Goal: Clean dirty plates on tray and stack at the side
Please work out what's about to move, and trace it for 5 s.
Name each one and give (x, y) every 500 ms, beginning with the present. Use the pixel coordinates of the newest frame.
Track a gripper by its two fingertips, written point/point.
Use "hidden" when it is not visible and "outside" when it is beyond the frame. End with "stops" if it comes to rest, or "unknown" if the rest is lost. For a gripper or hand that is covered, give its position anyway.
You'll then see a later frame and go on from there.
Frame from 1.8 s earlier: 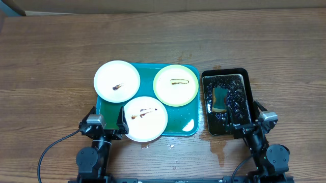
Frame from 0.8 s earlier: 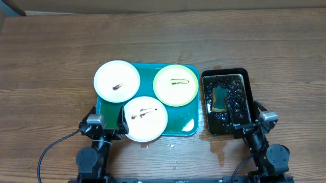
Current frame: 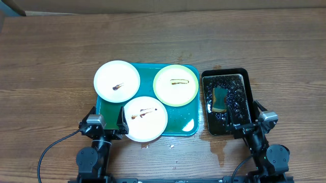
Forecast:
robot's left gripper: (96, 107)/(122, 107) (96, 109)/(122, 108) (91, 118)/(119, 115) (100, 122)/(126, 116) (114, 133)/(129, 125) (120, 129)/(125, 126) (120, 132)/(124, 130) (123, 130)/(123, 129) (123, 126)/(123, 126) stops
robot's right gripper: (229, 106)/(255, 102) (229, 107)/(253, 104) (230, 112)/(253, 113) (225, 102)/(249, 108) (219, 104)/(243, 110) (219, 104)/(243, 110) (219, 104)/(243, 110) (219, 104)/(243, 110) (221, 94)/(242, 97) (216, 98)/(230, 99) (222, 105)/(223, 105)

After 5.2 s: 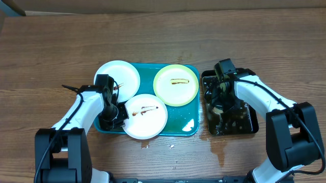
pinkish white plate: (145, 117) (145, 118) (146, 118) (146, 118) (145, 118) (148, 120) (148, 121) (142, 115) (141, 111) (143, 106) (131, 99)
green and yellow sponge: (219, 101) (219, 89) (154, 100) (134, 109) (138, 110) (142, 112) (166, 110) (171, 99) (214, 94) (230, 96) (229, 99)
robot's left gripper: (123, 126)/(123, 126) (123, 126)/(123, 126) (123, 124)/(123, 124) (123, 124)/(123, 124) (123, 124)/(123, 124) (125, 125)/(125, 125) (124, 126)/(125, 126) (118, 121)/(118, 121) (109, 112)/(109, 112) (125, 104)/(125, 104) (120, 98)/(120, 98)
robot's right gripper: (223, 106)/(224, 106) (221, 93)/(221, 93) (158, 105)/(158, 105) (138, 113)/(139, 113) (134, 115)/(134, 115) (148, 118)/(148, 118) (168, 116)/(168, 116) (177, 102)/(177, 102) (235, 93)/(235, 93) (233, 103)/(233, 103) (233, 103)/(233, 103)

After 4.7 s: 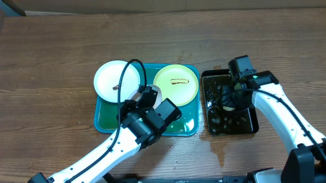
pinkish white plate: (144, 104) (123, 95) (103, 94) (83, 99) (64, 104) stops
white plate: (117, 81) (117, 81) (117, 81) (117, 81) (117, 81) (117, 81) (117, 82) (123, 91) (136, 107) (143, 116) (145, 118)
green and yellow sponge: (229, 99) (229, 99) (229, 99) (229, 99) (229, 100) (229, 100) (229, 101) (227, 101) (204, 103) (170, 110) (144, 118)
robot's left gripper: (125, 102)/(125, 102) (106, 92)/(106, 92) (59, 106)/(59, 106) (47, 115)/(47, 114) (65, 104)/(75, 91) (81, 81)/(94, 74) (97, 88)/(97, 88) (100, 96)/(100, 96) (115, 110)/(115, 110) (123, 118)/(123, 118) (124, 121)/(124, 121)
robot's right gripper: (233, 103)/(233, 103) (233, 103)/(233, 103) (233, 103)/(233, 103) (232, 104)/(232, 104) (232, 104)/(232, 104) (232, 104)/(232, 105) (232, 105)/(232, 105) (232, 105)/(232, 105) (210, 107)/(210, 107) (167, 113)/(167, 113) (146, 122)/(146, 122)

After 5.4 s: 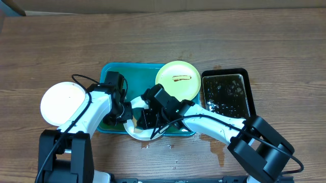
white plate: (146, 118) (146, 118) (147, 118) (147, 117) (144, 117) (127, 109) (114, 98) (125, 89) (124, 85) (102, 89) (74, 95)
green and yellow sponge: (140, 120) (144, 117) (150, 116) (161, 111) (177, 100) (210, 94) (226, 94) stops
robot's left gripper: (124, 121)/(124, 121) (124, 121)/(124, 121) (125, 122)/(125, 122) (125, 122)/(126, 122) (124, 122)/(124, 122) (99, 110)/(99, 110) (87, 105)/(87, 105) (115, 82)/(115, 82) (117, 77)/(117, 77) (79, 95)/(79, 95) (46, 112)/(46, 112)
robot's right gripper: (141, 123)/(141, 123) (139, 122)/(139, 122) (145, 124)/(145, 124) (165, 117)/(165, 117) (169, 103)/(169, 103) (221, 98)/(221, 98) (230, 98)/(230, 98) stops

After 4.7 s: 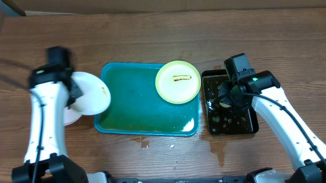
white plate: (88, 93) (62, 97) (63, 103) stops
yellow-green plate: (178, 82) (178, 82) (178, 82) (178, 82) (178, 82) (177, 94) (168, 104) (163, 105) stops
green and yellow sponge: (226, 95) (226, 95) (226, 95) (226, 95) (226, 96) (226, 96) (224, 97) (218, 101) (210, 105) (215, 121) (216, 107)
black water tray: (229, 102) (229, 102) (229, 102) (229, 102) (229, 102) (229, 102) (229, 102) (228, 98) (226, 92) (228, 99) (231, 95)
robot's left gripper: (64, 102)/(64, 102) (40, 115)/(40, 114) (43, 121)/(54, 103) (103, 87)/(123, 79) (148, 87)/(166, 85) (157, 103)/(162, 102) (145, 109)/(145, 109) (141, 109)/(141, 109) stops
robot's right gripper: (230, 99)/(230, 99) (231, 100)/(231, 100) (231, 100)/(231, 100) (231, 100)/(231, 100) (231, 100)/(231, 100) (231, 101)/(231, 101) (230, 99)/(230, 99) (223, 116)/(223, 116) (213, 110)/(213, 110) (220, 131)/(220, 131) (219, 114)/(219, 114)

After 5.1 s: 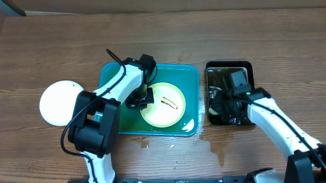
yellow-green plate: (162, 105) (162, 105) (162, 105) (162, 105) (163, 105) (165, 106) (166, 107) stops
green and yellow sponge: (215, 103) (216, 112) (218, 112) (220, 107) (220, 102) (213, 100) (206, 98) (187, 98) (165, 100) (164, 102) (171, 105)
black water tray: (231, 93) (231, 94) (230, 97) (229, 102) (228, 106) (226, 108) (224, 109) stops
robot's right gripper: (219, 107)/(219, 107) (222, 112)/(222, 112) (220, 133)/(220, 133) (218, 103)/(218, 103) (226, 110)/(226, 110) (219, 117)/(219, 117) (213, 103)/(213, 103) (178, 101)/(178, 101) (166, 104)/(166, 104) (165, 105)/(165, 105) (173, 112)/(173, 112)

